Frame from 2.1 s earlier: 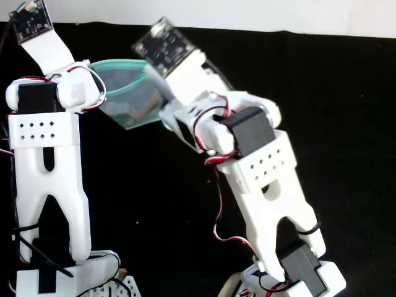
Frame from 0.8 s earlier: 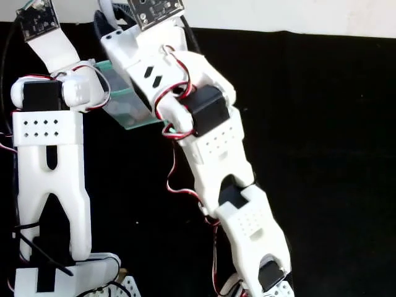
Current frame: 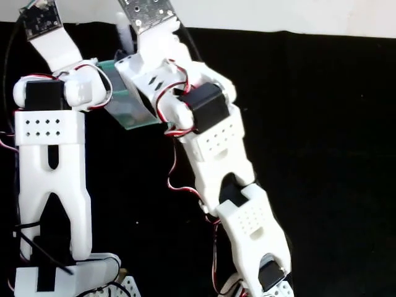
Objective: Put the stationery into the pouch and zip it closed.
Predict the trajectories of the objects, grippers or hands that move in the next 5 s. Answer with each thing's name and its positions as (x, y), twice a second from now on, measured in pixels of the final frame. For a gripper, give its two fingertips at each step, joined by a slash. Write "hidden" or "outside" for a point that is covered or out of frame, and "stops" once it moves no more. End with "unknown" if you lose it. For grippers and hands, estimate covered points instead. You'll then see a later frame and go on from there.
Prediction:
mesh pouch with mint trim: (143, 93) (142, 93) (142, 93) (142, 93) (142, 93) (142, 93) (140, 95) (139, 97) (135, 94) (134, 91) (139, 91)
white pen: (126, 37) hidden (127, 101) (127, 101) (127, 101) (127, 102) (126, 103) (126, 104) (124, 102) stops
left gripper: (101, 71)/(99, 69) (100, 71)/(98, 69) (100, 71)/(98, 69) (100, 71)/(98, 69) (100, 71)/(98, 69) (99, 71)/(97, 69) (97, 72)/(95, 69) (95, 72)/(92, 69) (92, 71)/(89, 69) (91, 70)/(88, 67) (97, 67)/(94, 64)
right gripper: (118, 51)/(137, 41) (140, 48)/(164, 39) (170, 50)/(193, 41) (205, 50)/(228, 44) (205, 75)/(225, 66) (195, 91)/(214, 81) (186, 100)/(204, 89) (176, 110)/(194, 98) (171, 106)/(188, 94) (168, 103)/(185, 91) (179, 104)/(197, 94)

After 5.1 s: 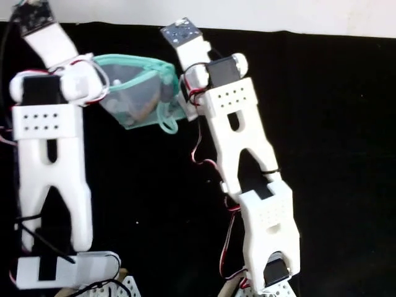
mesh pouch with mint trim: (140, 91) (144, 91) (147, 90) stops
white pen: (126, 100) (130, 105) (132, 108) stops
orange pen: (148, 108) (153, 107) (156, 107) (157, 107) stops
left gripper: (98, 66)/(95, 64) (107, 63)/(104, 61) (112, 61)/(110, 59) stops
right gripper: (181, 104)/(199, 94) (181, 116)/(199, 106) (181, 118)/(200, 111) (184, 108)/(204, 104) (188, 103)/(207, 99) (191, 104)/(208, 101) (202, 101)/(217, 97) (223, 90)/(234, 87) (217, 63)/(224, 61) (210, 43)/(216, 41) (217, 21)/(223, 19)

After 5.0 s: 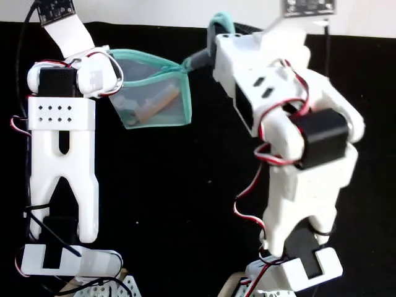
mesh pouch with mint trim: (150, 89) (155, 88) (178, 88) (234, 135) (228, 142) (222, 150) (217, 156) (217, 157) (217, 157) (219, 158) (211, 155)
white pen: (133, 108) (144, 103) (173, 102) (225, 151) (221, 160) (217, 170) (214, 177) (214, 178) (214, 178) hidden (208, 174)
orange pen: (159, 105) (161, 108) (184, 112) (236, 160) hidden hidden hidden hidden hidden hidden hidden
left gripper: (113, 61)/(111, 58) (118, 53)/(115, 51) (161, 47)/(158, 45) (202, 67)/(199, 64) (195, 76)/(183, 69) (188, 85)/(167, 75) (186, 98)/(158, 84) (204, 125)/(172, 107) (222, 152)/(186, 130) (239, 149)/(208, 128) (223, 141)/(213, 134)
right gripper: (217, 21)/(223, 19) (225, 20)/(233, 18) (238, 18)/(247, 15) (265, 7)/(275, 4) (263, 7)/(274, 3) (260, 6)/(272, 2) stops

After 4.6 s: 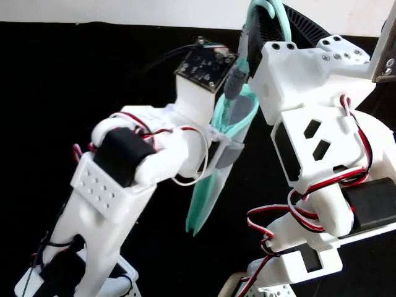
mesh pouch with mint trim: (220, 158) (209, 155) (192, 151) (179, 149) (170, 150) (169, 149) (168, 148) (168, 147) (161, 137) (117, 125) (80, 111)
white pen: hidden (208, 174) (192, 169) (179, 166) (170, 167) (170, 166) (169, 165) (169, 165) (166, 154) (124, 142) hidden
orange pen: hidden hidden hidden hidden hidden hidden hidden hidden (158, 156) (119, 148) hidden
left gripper: (244, 146)/(213, 126) (218, 140)/(213, 135) (200, 138)/(196, 134) (183, 138)/(179, 134) (167, 141)/(163, 137) (167, 139)/(162, 135) (166, 136)/(162, 132) (166, 134)/(161, 130) (154, 115)/(150, 112) (113, 101)/(108, 100) (86, 86)/(81, 85)
right gripper: (259, 5)/(270, 1) (259, 5)/(270, 1) (289, 3)/(299, 0) (302, 10)/(310, 9) (288, 33)/(296, 32) (275, 55)/(285, 54) (261, 77)/(274, 76) (247, 99)/(263, 98) (236, 102)/(253, 100) stops

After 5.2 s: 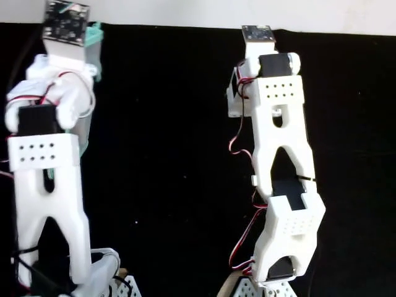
mesh pouch with mint trim: (69, 105) (121, 124) (135, 138) (149, 152) (158, 191) stops
left gripper: (82, 79)/(77, 78) (161, 109)/(156, 106) (192, 128)/(178, 119) (223, 148)/(200, 132) (247, 152)/(216, 128) (225, 117)/(191, 97) (137, 75)/(121, 67) (77, 104)/(71, 103) (63, 131)/(59, 131) (68, 140)/(64, 140) (52, 160)/(48, 160)
right gripper: (237, 101)/(254, 100) (237, 101)/(254, 100) (243, 100)/(260, 99) (250, 99)/(267, 99) (252, 99)/(269, 99) (260, 84)/(274, 84) (243, 111)/(254, 109) (252, 157)/(260, 155) (247, 170)/(254, 168) (237, 167)/(243, 165) (241, 176)/(247, 174)

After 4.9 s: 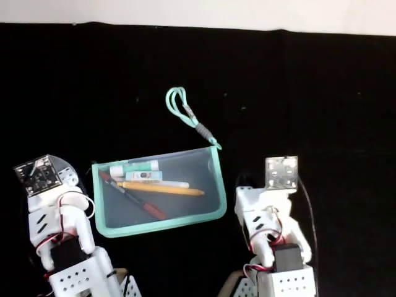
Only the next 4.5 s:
left gripper: (51, 156)/(48, 156) (54, 176)/(51, 177) (67, 199)/(63, 200) (82, 198)/(78, 199) (91, 198)/(87, 198) stops
right gripper: (240, 174)/(246, 173) (244, 181)/(250, 179) (252, 209)/(257, 208) stops

